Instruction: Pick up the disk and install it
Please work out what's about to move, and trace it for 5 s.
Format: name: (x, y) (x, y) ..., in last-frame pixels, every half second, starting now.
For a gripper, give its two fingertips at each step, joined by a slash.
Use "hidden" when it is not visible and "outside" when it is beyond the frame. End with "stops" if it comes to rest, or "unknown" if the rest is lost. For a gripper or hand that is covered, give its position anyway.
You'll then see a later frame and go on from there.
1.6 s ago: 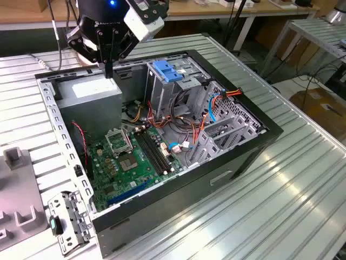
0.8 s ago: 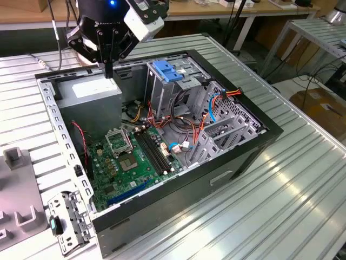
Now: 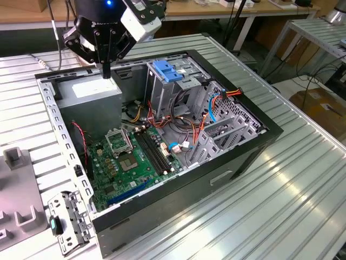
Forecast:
gripper: (107, 78)/(106, 78) (102, 79)/(102, 79) (100, 79)/(100, 79) (98, 79)/(98, 79) (98, 79)/(98, 79) (97, 80)/(97, 80) (95, 80)/(95, 80) (94, 80)/(93, 80) (92, 81)/(92, 81) (91, 81)/(90, 81) (89, 81)/(89, 81)

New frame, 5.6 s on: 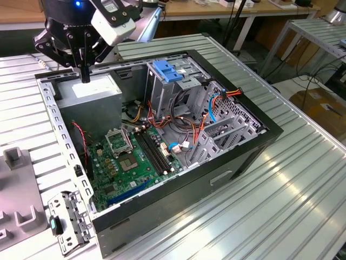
gripper: (87, 82)/(87, 82) (84, 82)/(84, 83) (80, 83)/(80, 83) (75, 84)/(75, 84) (69, 86)/(69, 86) (63, 87)/(63, 87) (58, 88)/(58, 88) (54, 89)/(54, 89) (50, 90)/(50, 90) (43, 91)/(43, 91) (35, 93)/(35, 93)

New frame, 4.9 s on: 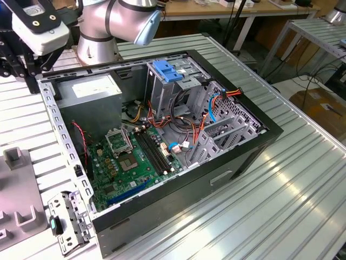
gripper: (37, 93)/(37, 93) (26, 94)/(26, 94) (15, 95)/(15, 95) (4, 96)/(4, 96) (1, 96)/(1, 96) (1, 96)/(1, 96) (1, 96)/(0, 96) outside outside outside outside

